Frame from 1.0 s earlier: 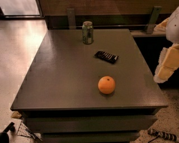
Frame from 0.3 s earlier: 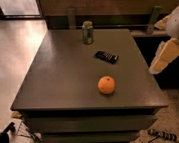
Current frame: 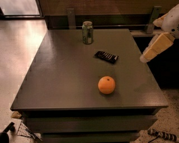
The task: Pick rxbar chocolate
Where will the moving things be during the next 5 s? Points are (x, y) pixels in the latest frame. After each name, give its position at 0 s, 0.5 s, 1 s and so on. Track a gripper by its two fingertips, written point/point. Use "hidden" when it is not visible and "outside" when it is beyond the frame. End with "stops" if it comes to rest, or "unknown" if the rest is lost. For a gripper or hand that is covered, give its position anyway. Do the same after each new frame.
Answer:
robot gripper: (143, 59)/(154, 23) (124, 58)/(140, 33) (114, 57)/(133, 36) (109, 56)/(129, 37) (106, 58)/(126, 41) (103, 63)/(122, 47) (102, 66)/(120, 50) (103, 65)/(119, 50) (105, 61)/(117, 51) (107, 58)/(115, 51) (108, 57)/(114, 52)

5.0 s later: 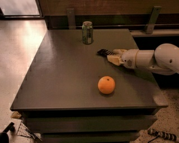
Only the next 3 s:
black chocolate rxbar: (109, 55) (109, 55) (109, 55) (109, 55) (109, 55) (109, 51) (109, 40)
robot gripper: (108, 57)/(114, 52) (108, 57)/(113, 52) (108, 57)/(113, 52) (108, 57)/(113, 52) (108, 57)/(113, 52) (108, 54)/(113, 48) (109, 42)/(114, 36)

